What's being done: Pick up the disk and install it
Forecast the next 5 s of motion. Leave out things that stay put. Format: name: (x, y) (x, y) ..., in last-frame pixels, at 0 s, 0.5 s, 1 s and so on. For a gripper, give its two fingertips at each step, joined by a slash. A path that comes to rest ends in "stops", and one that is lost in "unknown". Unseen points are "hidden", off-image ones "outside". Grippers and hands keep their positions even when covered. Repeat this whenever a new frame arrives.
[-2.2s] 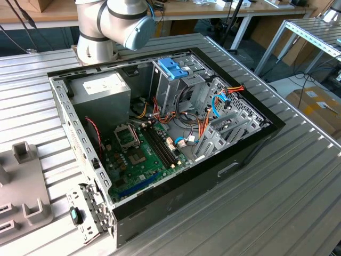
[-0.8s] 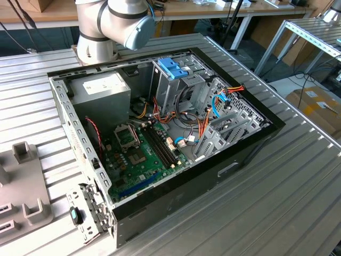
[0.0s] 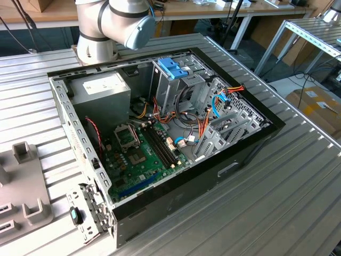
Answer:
hard disk in blue caddy: hidden hidden hidden hidden hidden hidden (1, 91) (1, 87) (2, 83) (4, 78) (6, 68)

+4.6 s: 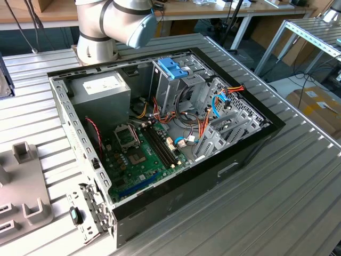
hard disk in blue caddy: (4, 77) (7, 66) (10, 57) (13, 54) (17, 52) (24, 51) (30, 50) (41, 47) (50, 46) (59, 45) (68, 44)
gripper: outside outside outside outside outside (6, 27)/(8, 36) (19, 25)/(22, 34) (33, 24)/(36, 33) (47, 23)/(50, 31) (56, 22)/(59, 30) (65, 21)/(69, 29)

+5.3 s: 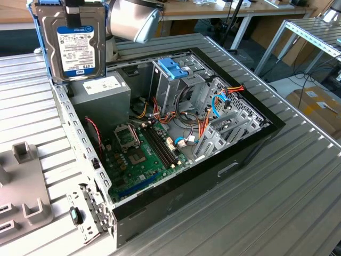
hard disk in blue caddy: (74, 43) (83, 42) (92, 41) (100, 40) (107, 38) (107, 38) (108, 37) (110, 37) (117, 36) (127, 36) (136, 35)
gripper: (71, 21)/(75, 28) (80, 20)/(84, 28) (90, 19)/(95, 26) (100, 18)/(104, 25) (106, 18)/(111, 25) (106, 18)/(111, 25) (106, 16)/(111, 23) (108, 16)/(113, 23) (115, 15)/(120, 22) (126, 15)/(131, 21) (136, 14)/(141, 20)

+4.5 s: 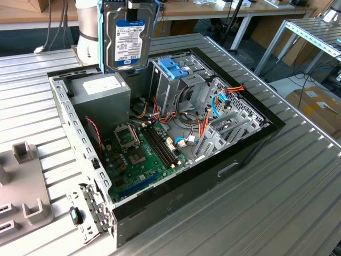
hard disk in blue caddy: (127, 36) (136, 35) (146, 34) (155, 33) (162, 32) (169, 31) (176, 31) (178, 30) stops
gripper: (126, 15)/(131, 21) (136, 14)/(141, 20) (145, 13)/(151, 19) (154, 12)/(160, 18) (163, 12)/(169, 18) (172, 11)/(178, 17) (178, 11)/(184, 16) (181, 10)/(187, 16) stops

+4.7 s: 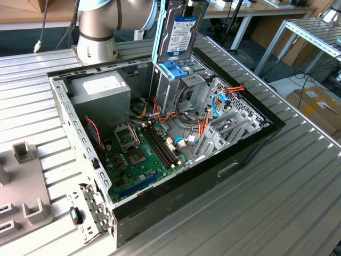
hard disk in blue caddy: (179, 30) (181, 30) (183, 29) (185, 30) (187, 30) (188, 31) (191, 32) (195, 36) (199, 39) (202, 42) (205, 44)
gripper: (181, 10)/(187, 16) (181, 10)/(187, 16) (184, 10)/(190, 16) (187, 10)/(193, 15) (189, 10)/(195, 15) (190, 11)/(196, 16) (192, 12)/(198, 18) (196, 15)/(202, 21) (201, 19)/(207, 25) (204, 22)/(211, 27) (207, 25)/(215, 30)

